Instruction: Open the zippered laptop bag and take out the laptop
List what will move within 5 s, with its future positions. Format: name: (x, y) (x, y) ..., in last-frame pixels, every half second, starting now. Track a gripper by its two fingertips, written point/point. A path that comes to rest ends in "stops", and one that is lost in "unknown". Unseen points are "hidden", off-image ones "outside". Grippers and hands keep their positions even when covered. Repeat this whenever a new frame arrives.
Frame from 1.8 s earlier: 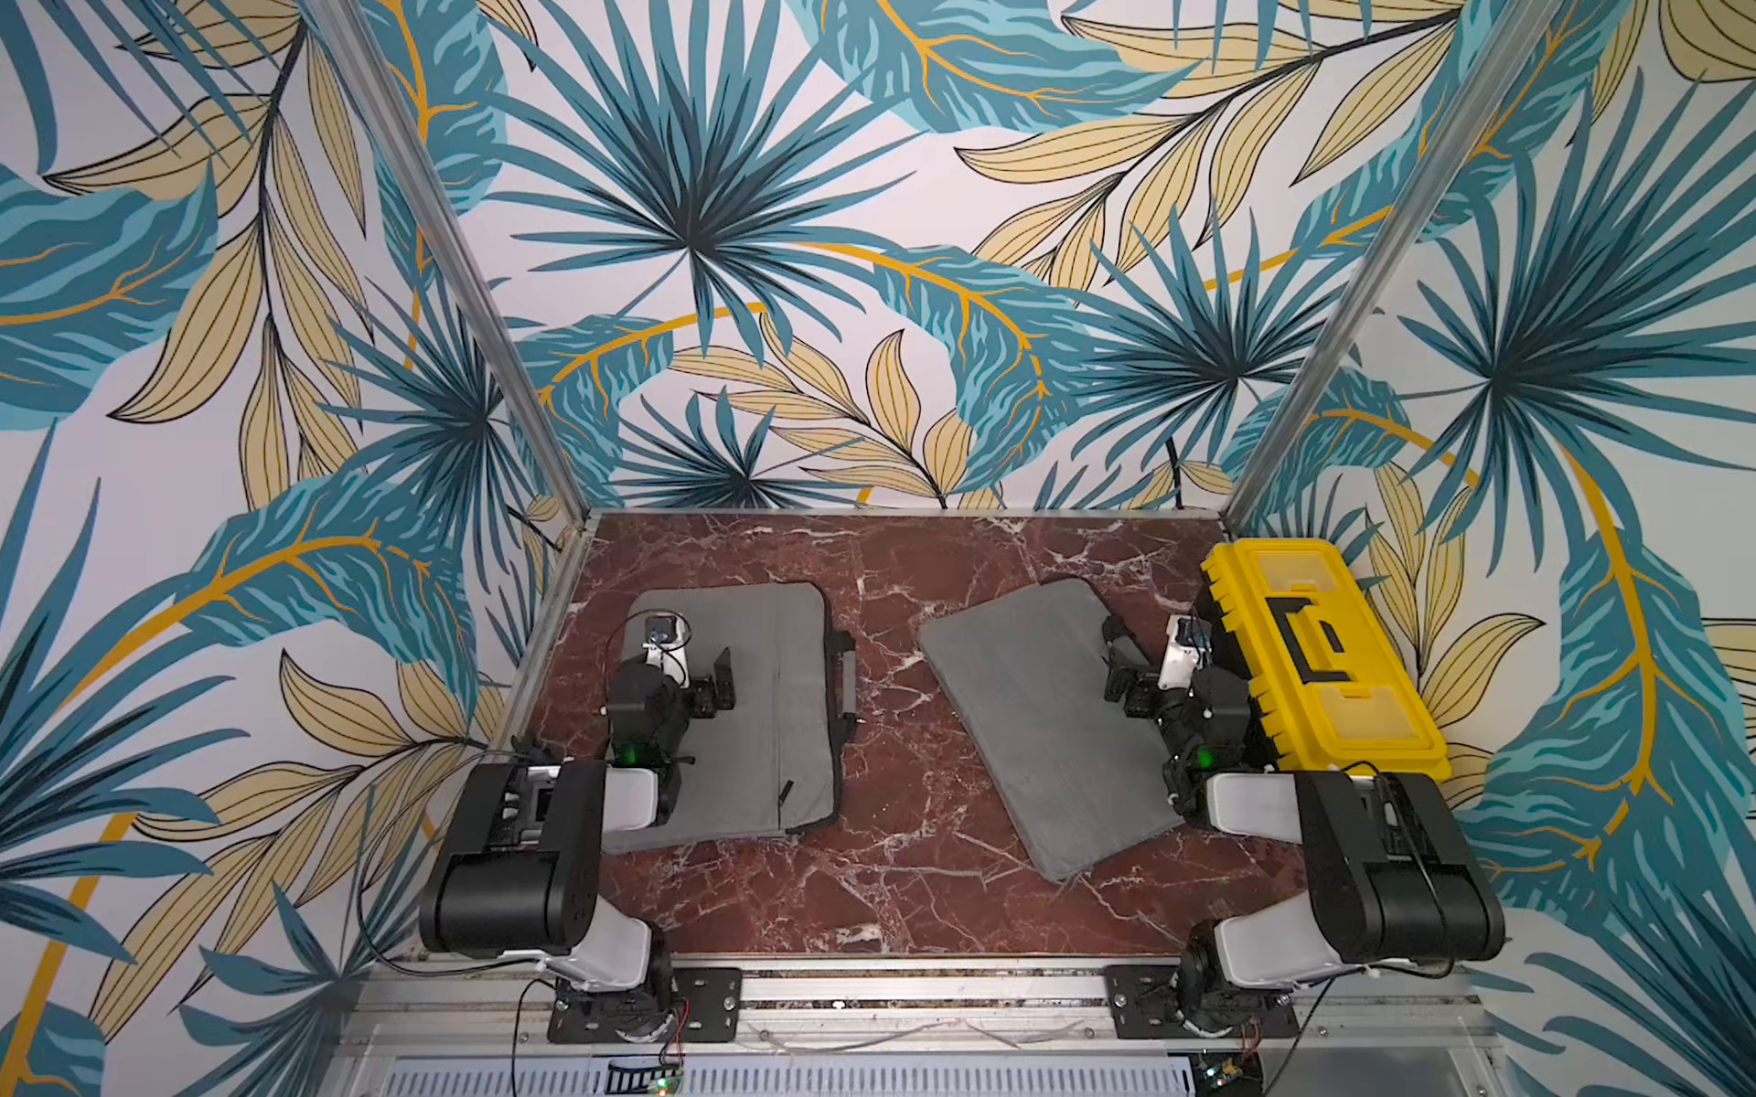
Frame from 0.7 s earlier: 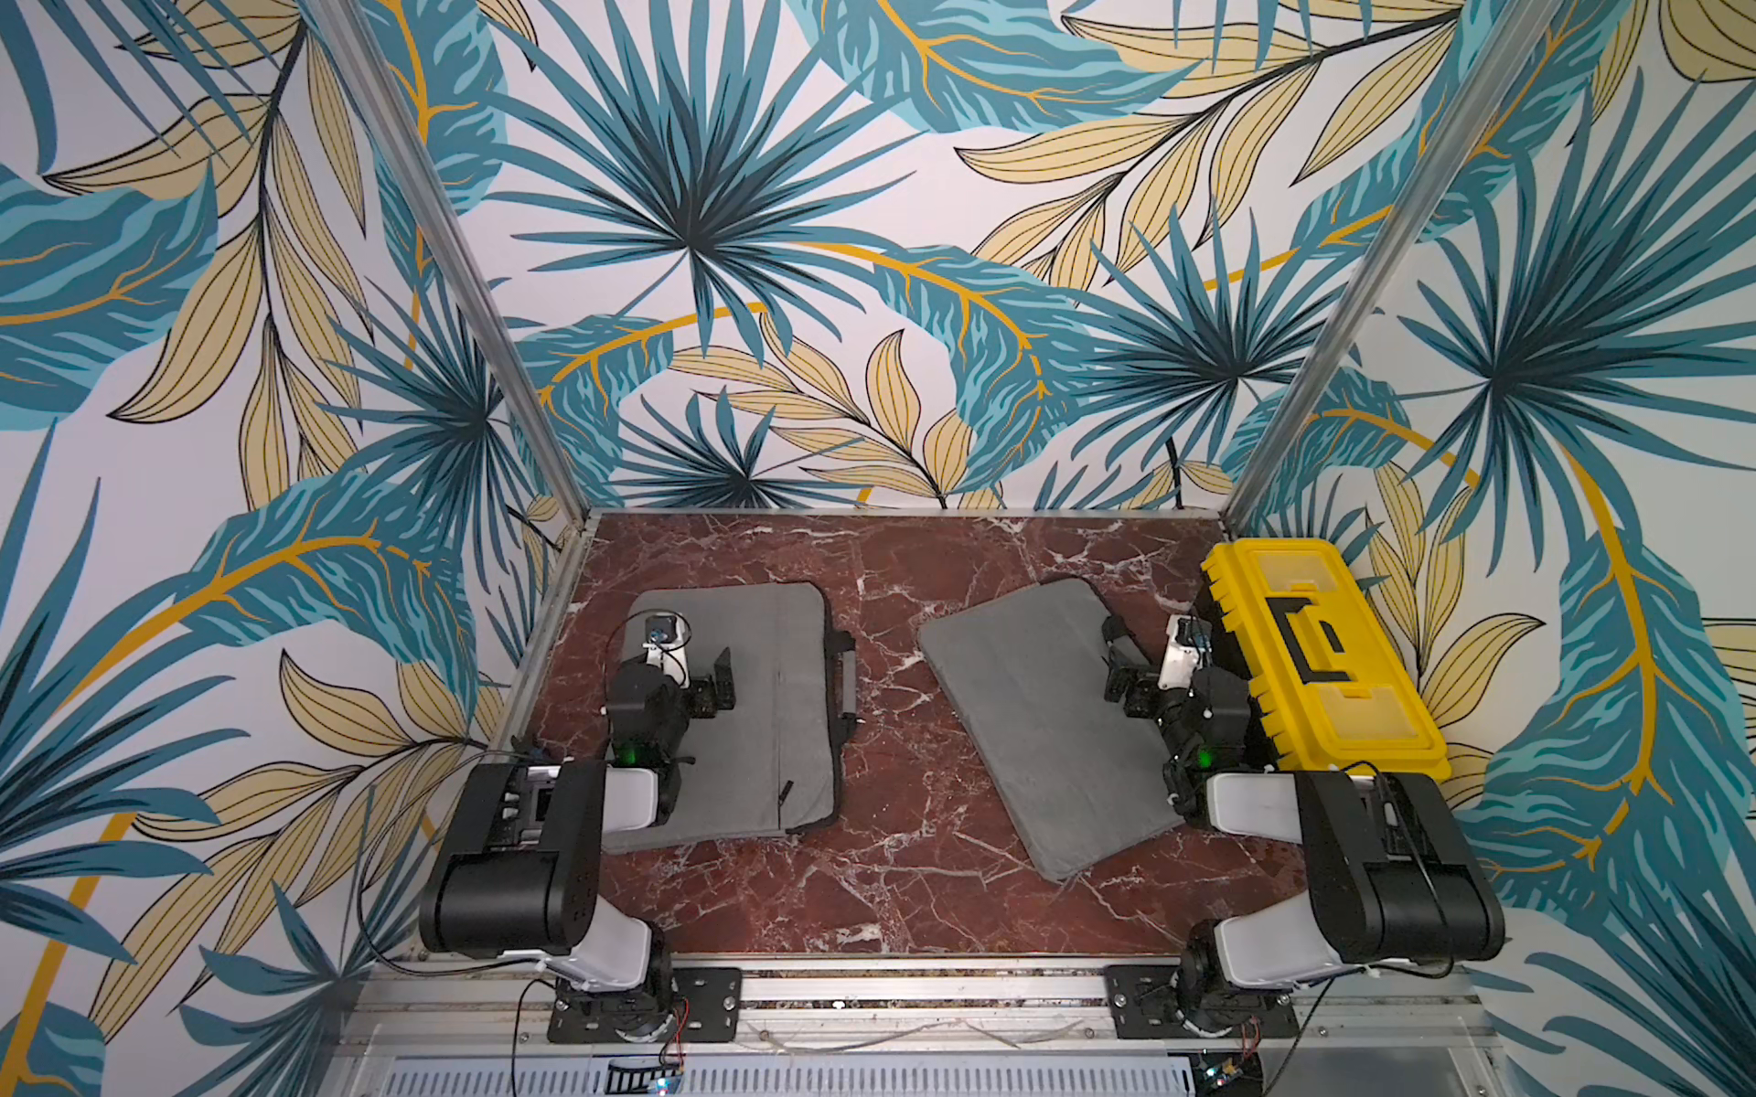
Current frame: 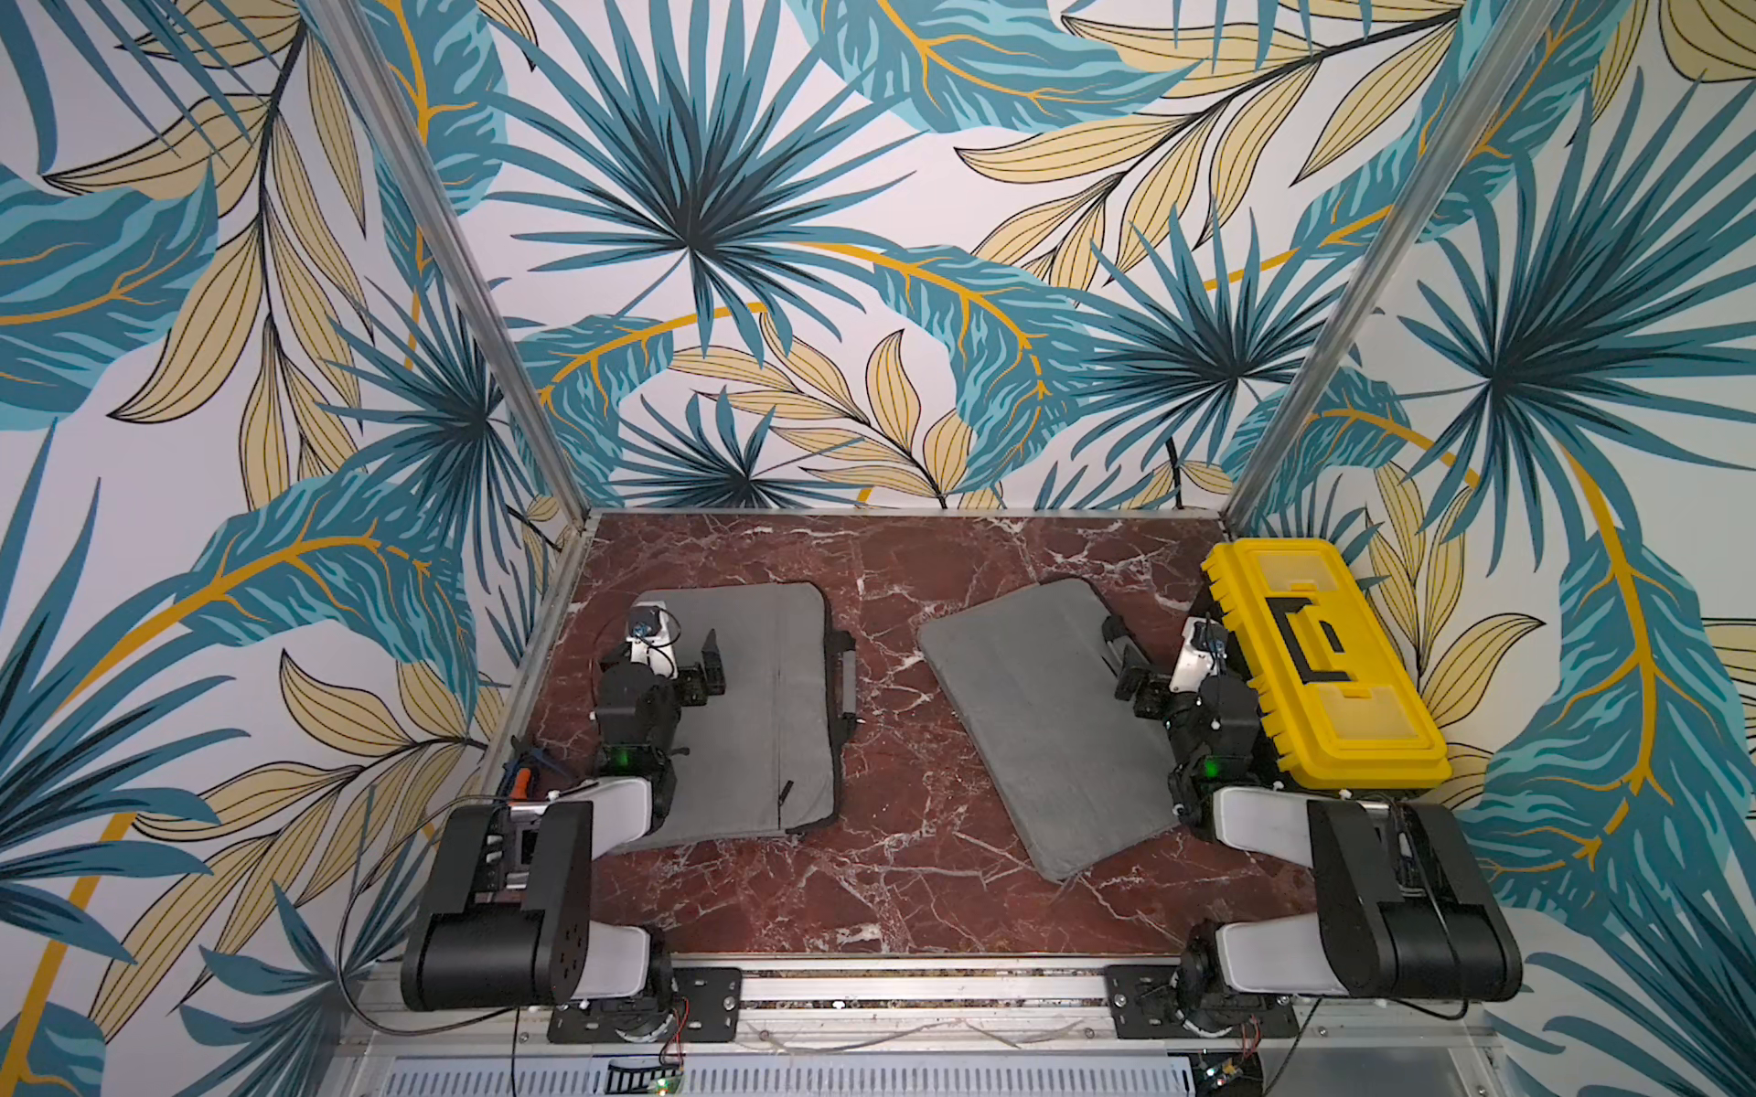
grey zippered laptop bag: (724, 710) (724, 710) (724, 710) (731, 706) (740, 700) (748, 695) (761, 651) stops
left gripper: (711, 634)/(722, 686) (675, 623)/(700, 672) (668, 642)/(695, 684) (669, 653)/(696, 690) (672, 663)/(698, 696) (675, 673)/(699, 701) (687, 644)/(716, 669) (686, 627)/(719, 657) (693, 667)/(726, 697) (720, 720)/(752, 737) (730, 737)/(758, 759)
right gripper: (1122, 642)/(1117, 691) (1144, 620)/(1131, 653) (1009, 588)/(1000, 626) (949, 618)/(942, 653) (902, 657)/(895, 689) (854, 697)/(849, 725) (855, 650)/(850, 675) (873, 630)/(870, 659) (898, 671)/(896, 709) (868, 736)/(874, 771) (839, 743)/(853, 775)

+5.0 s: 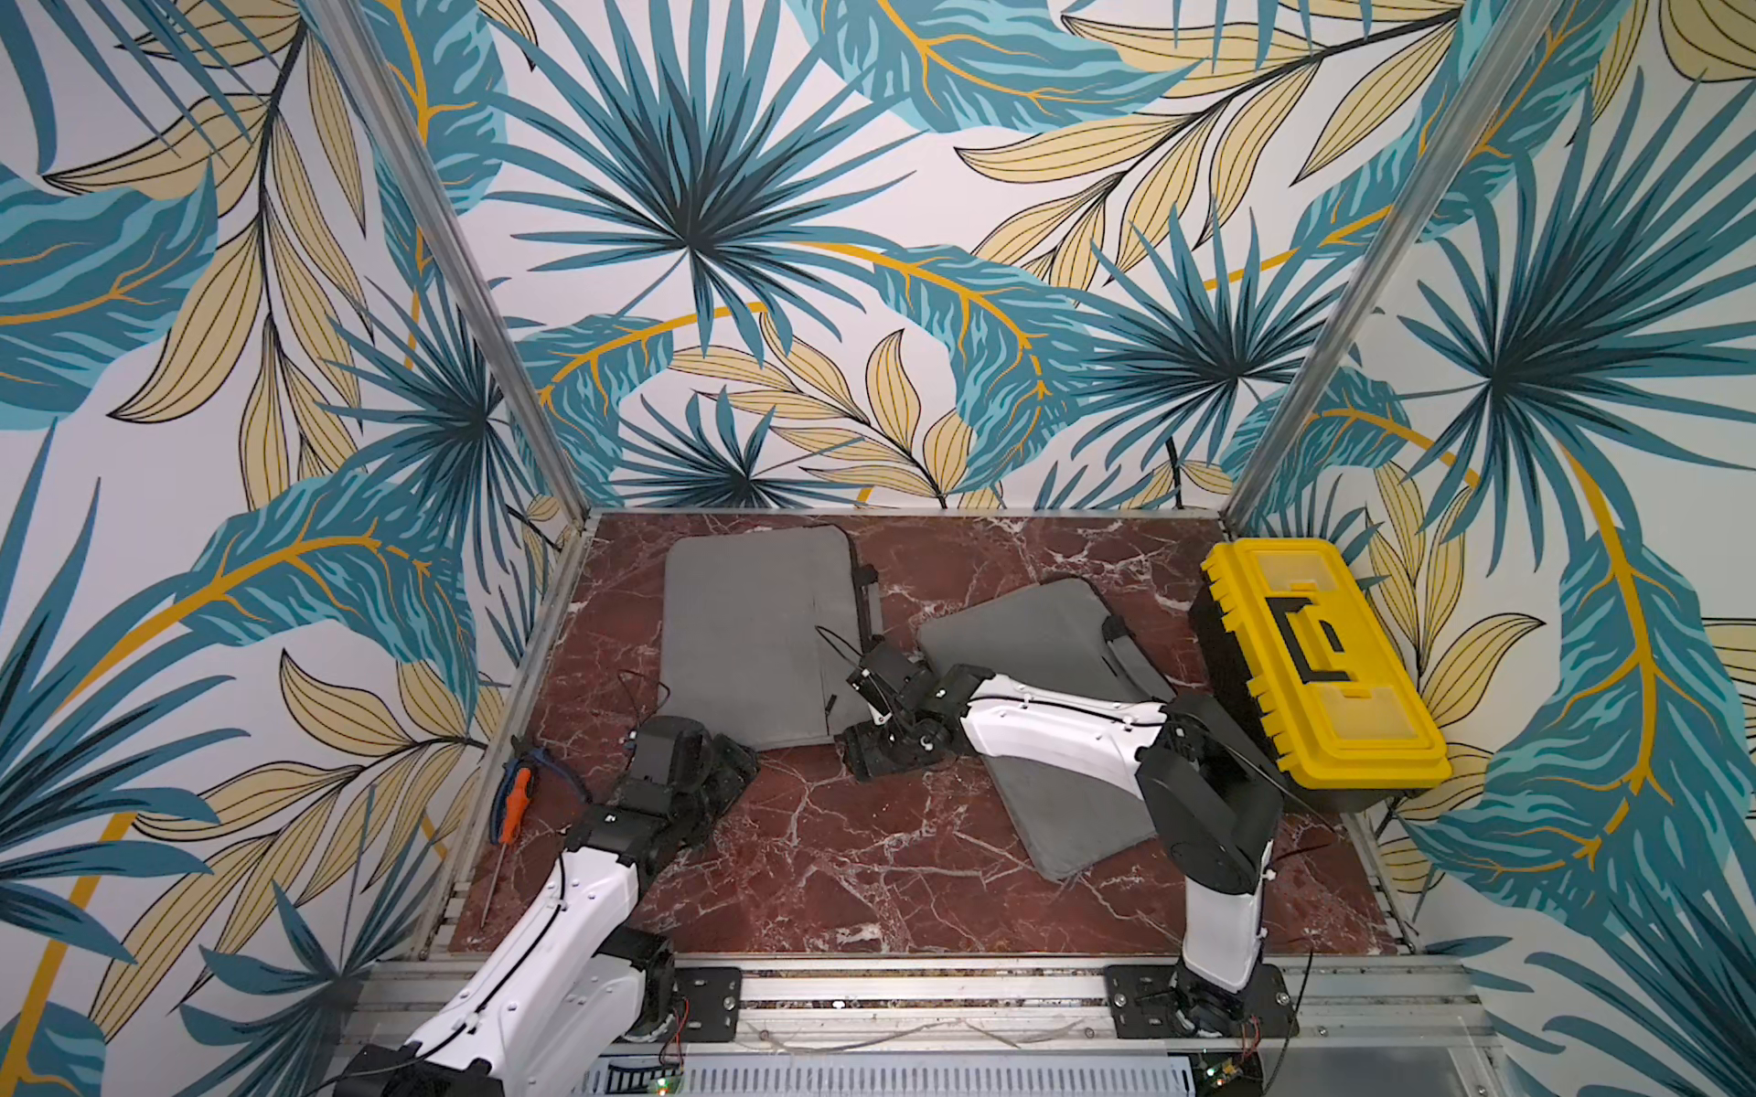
left gripper: (730, 738)/(757, 760) (738, 728)/(763, 748) (744, 722)/(767, 740) (749, 719)/(771, 735) (751, 719)/(771, 735) (752, 719)/(771, 735) (748, 717)/(766, 733) (740, 714)/(756, 731) (719, 710)/(737, 726) (705, 704)/(724, 721) (729, 700)/(753, 717)
right gripper: (840, 743)/(853, 776) (836, 735)/(849, 766) (833, 730)/(847, 759) (831, 727)/(845, 755) (831, 727)/(845, 754) (836, 727)/(850, 754) (851, 722)/(863, 749) (860, 717)/(871, 744) (843, 716)/(856, 743) (825, 716)/(839, 743) (820, 716)/(834, 743)

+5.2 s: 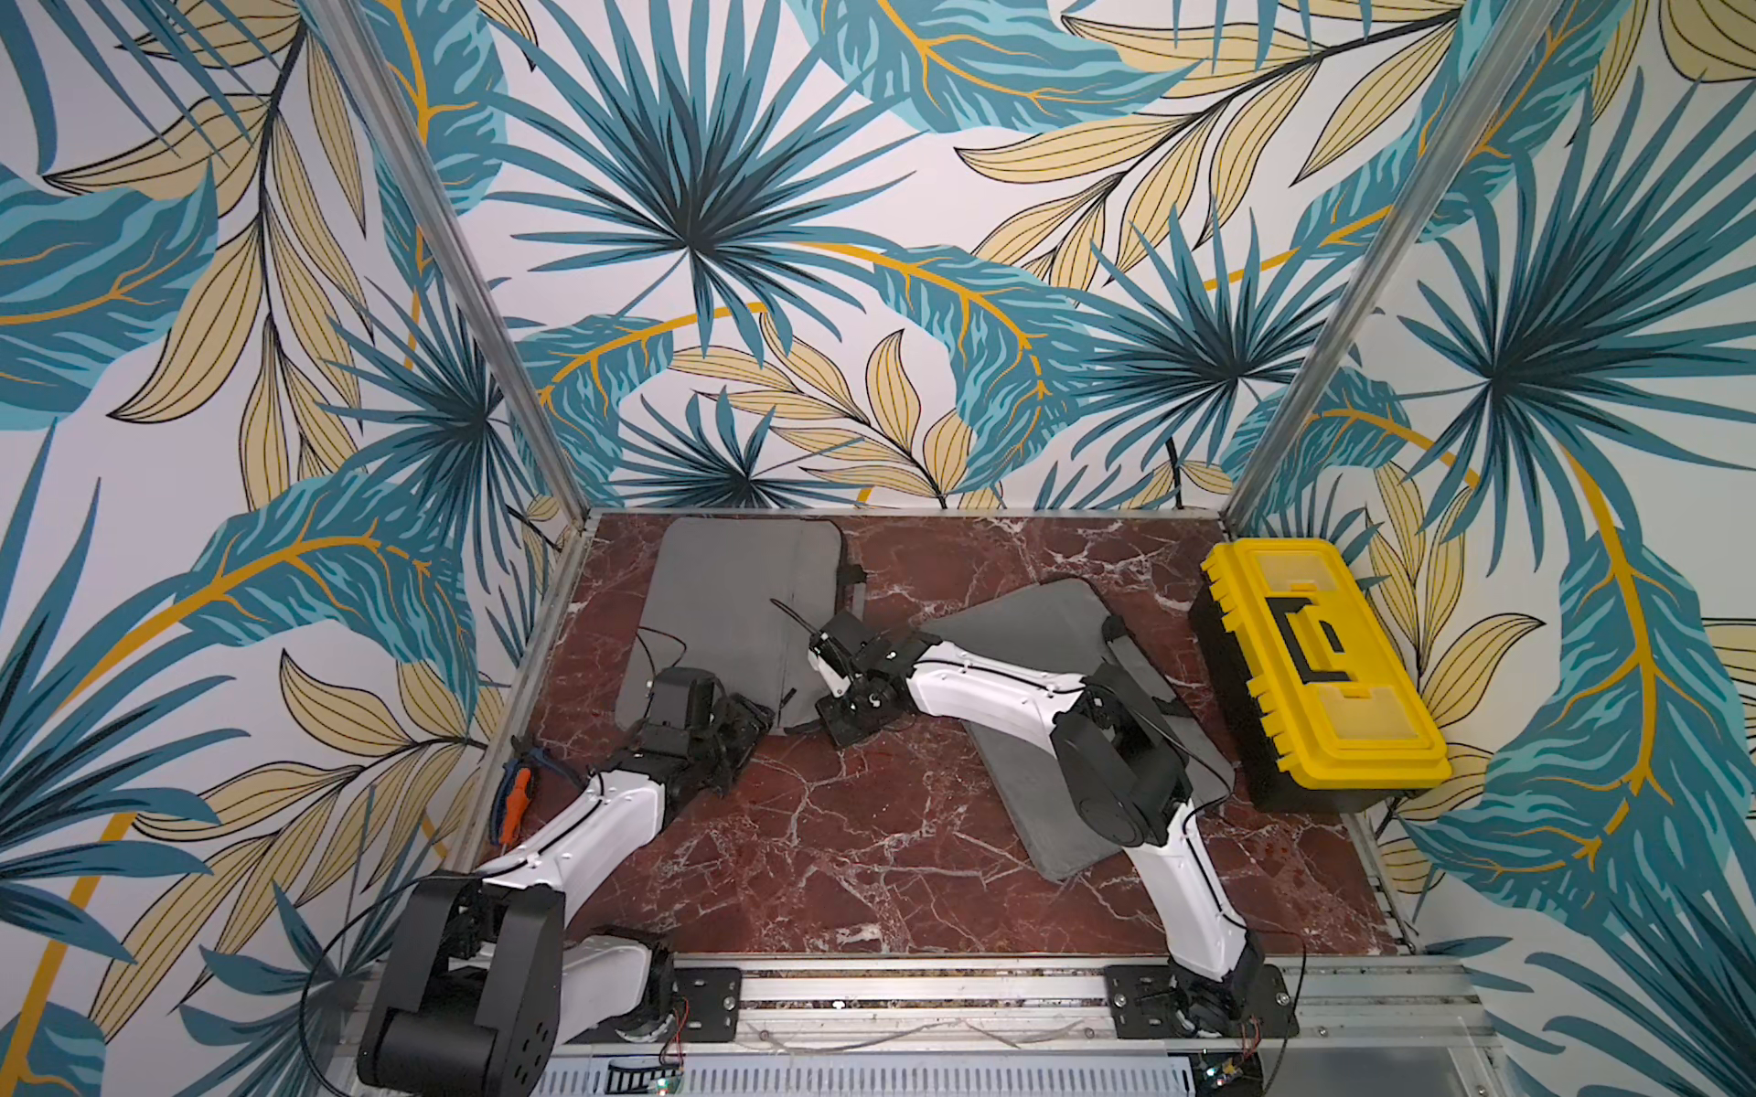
left gripper: (746, 699)/(774, 716) (758, 704)/(783, 721) (770, 708)/(792, 727) (782, 713)/(801, 732) (781, 713)/(801, 732) (781, 709)/(801, 728) (787, 702)/(812, 719) (809, 699)/(831, 719) stops

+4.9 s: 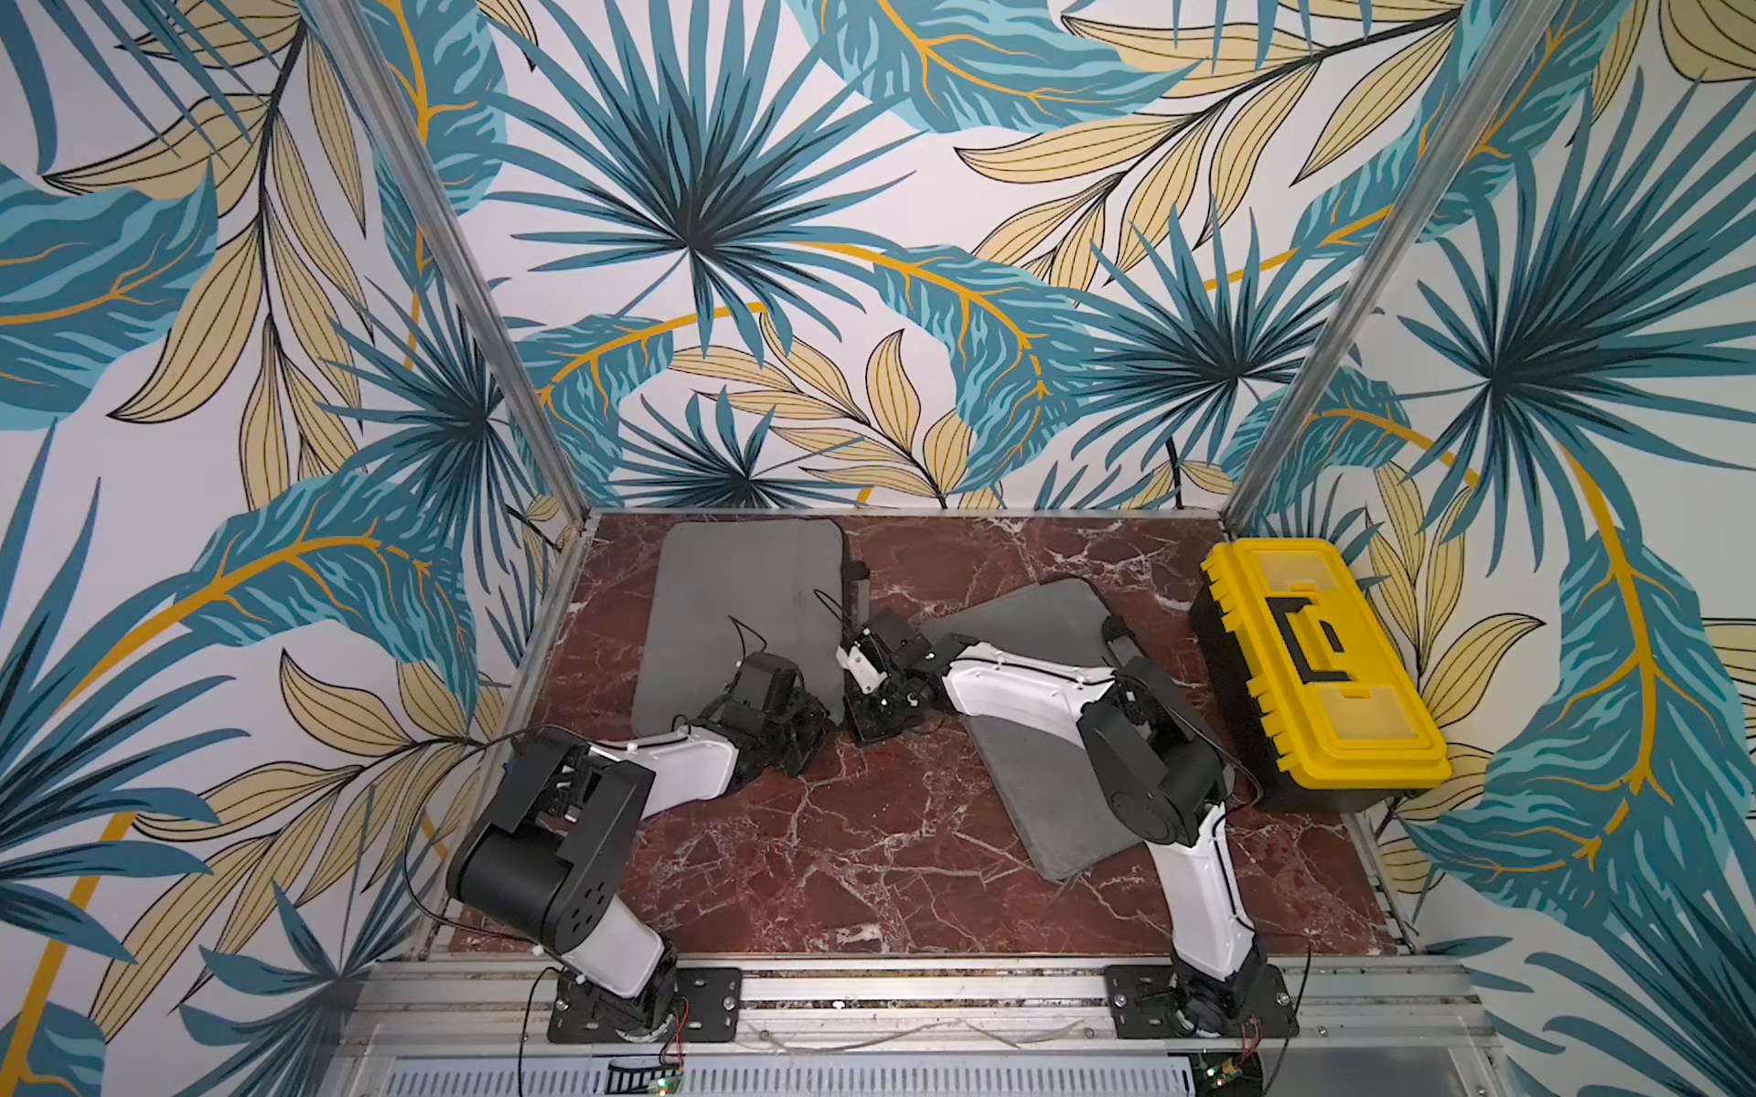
left gripper: (818, 705)/(834, 721) (812, 709)/(828, 727) (807, 710)/(823, 730) (803, 708)/(819, 730) (799, 709)/(816, 730) (795, 711)/(815, 730) (794, 712)/(815, 733) (790, 716)/(811, 738) (783, 723)/(803, 745) (776, 730)/(794, 751) (765, 735)/(781, 756)
right gripper: (845, 716)/(859, 743) (843, 722)/(857, 749) (842, 724)/(856, 751) (842, 718)/(854, 744) (844, 711)/(853, 736) (845, 704)/(854, 729) (847, 699)/(855, 724) (848, 694)/(856, 719) (849, 687)/(857, 712) (850, 680)/(858, 705) (854, 673)/(863, 698)

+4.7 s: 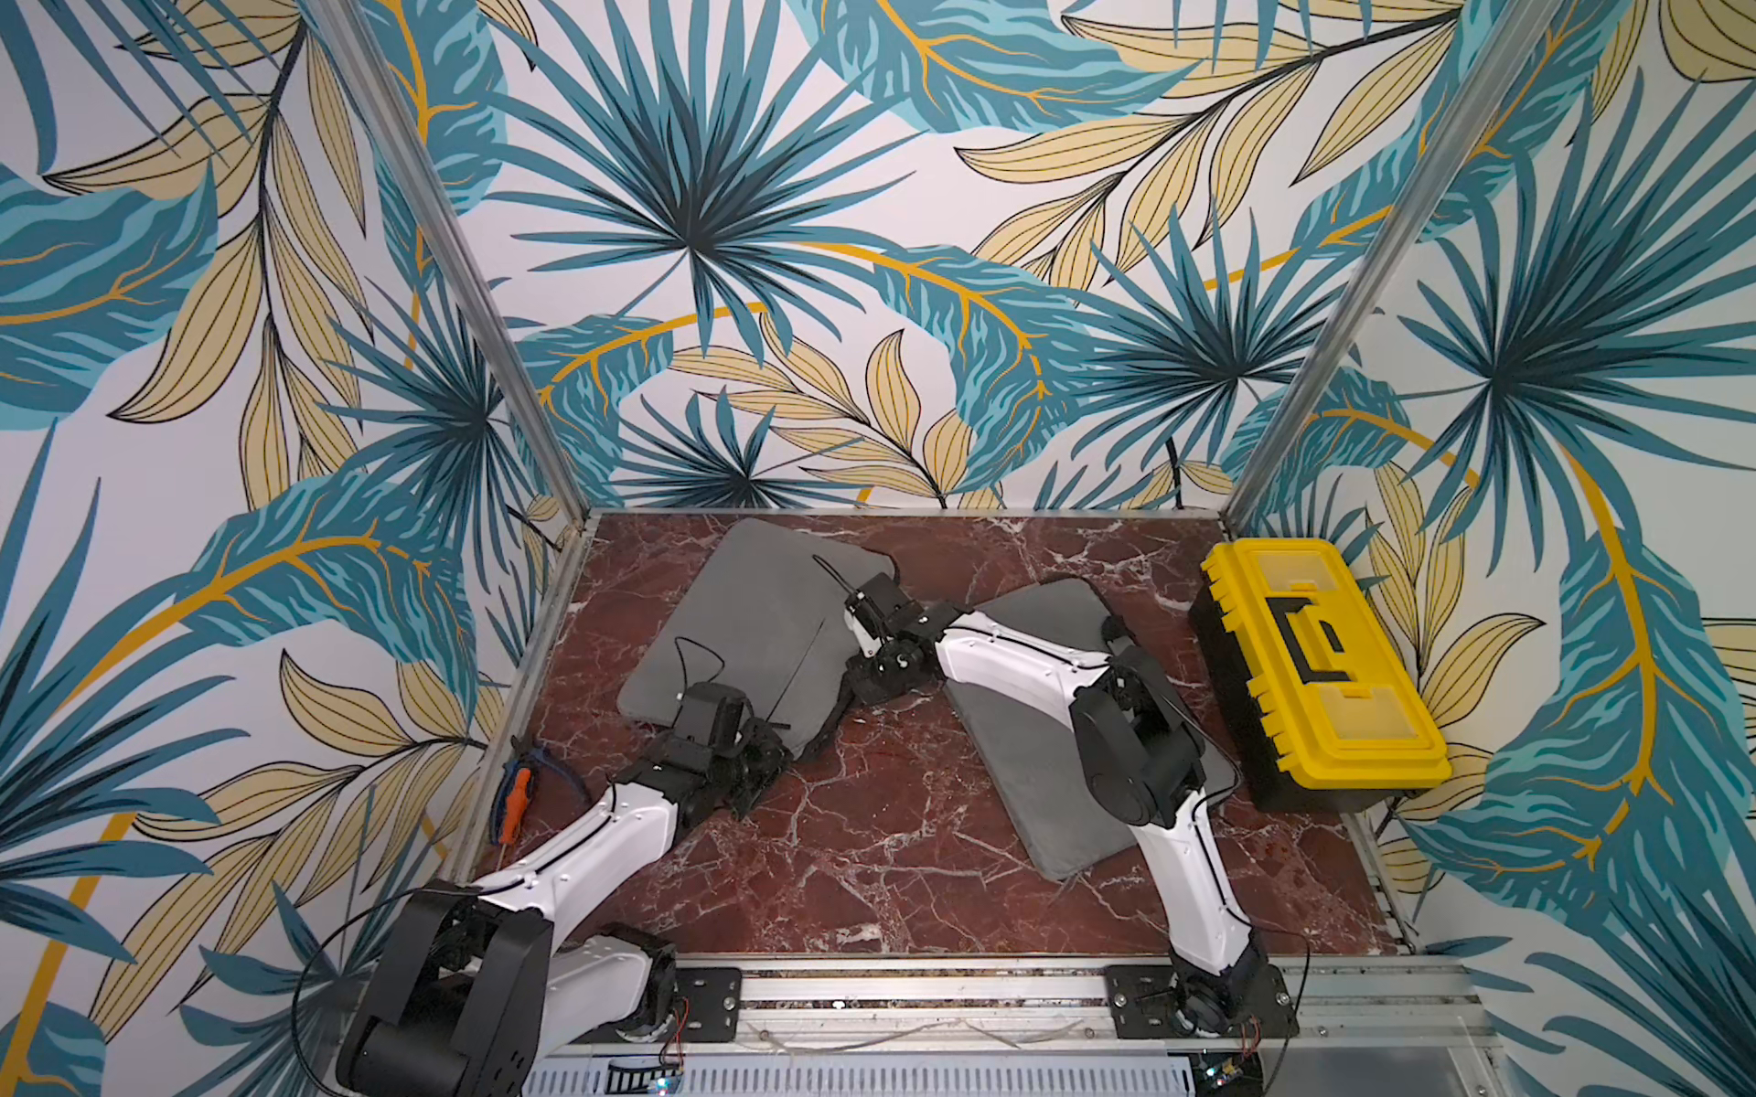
left gripper: (774, 732)/(790, 754) (760, 737)/(775, 758) (739, 741)/(753, 760) (707, 742)/(723, 761) (676, 743)/(692, 762) (658, 734)/(675, 754) (647, 716)/(664, 737) (642, 673)/(664, 692) (637, 631)/(664, 647) (691, 646)/(721, 662) (746, 661)/(779, 677)
right gripper: (851, 677)/(859, 702) (856, 671)/(866, 695) (862, 665)/(873, 689) (869, 661)/(880, 685) (877, 656)/(887, 681) (879, 658)/(890, 684) (879, 662)/(890, 690) (870, 670)/(880, 697) (861, 677)/(870, 705) stops

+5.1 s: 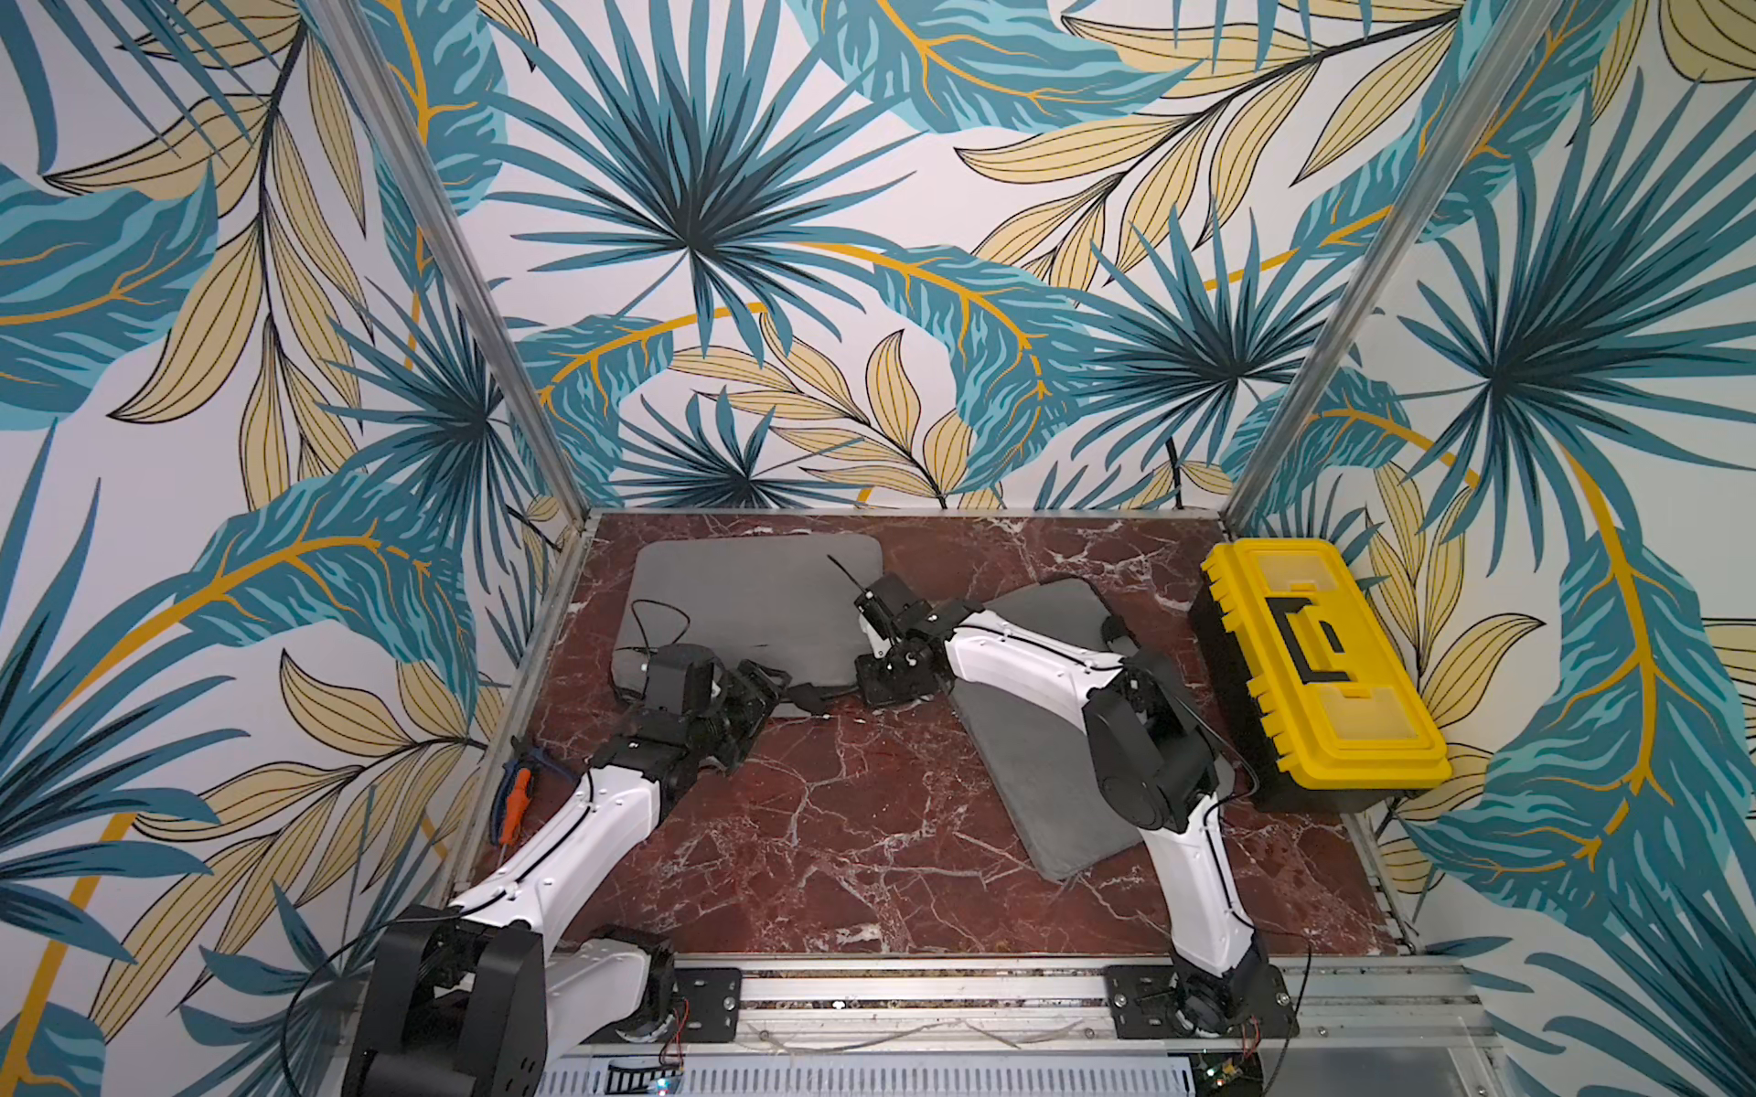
left gripper: (757, 664)/(790, 680) (787, 675)/(815, 692) (802, 679)/(826, 698) (811, 682)/(833, 699) (819, 681)/(838, 699) (823, 685)/(840, 702) (824, 688)/(841, 705) stops
right gripper: (859, 677)/(867, 705) (857, 675)/(865, 705) (854, 675)/(862, 703) (853, 683)/(861, 710) (851, 690)/(861, 717) (853, 698)/(864, 725) (859, 698)/(868, 725) (866, 695)/(874, 722) (875, 683)/(883, 710) (878, 674)/(889, 702) (889, 665)/(900, 692)

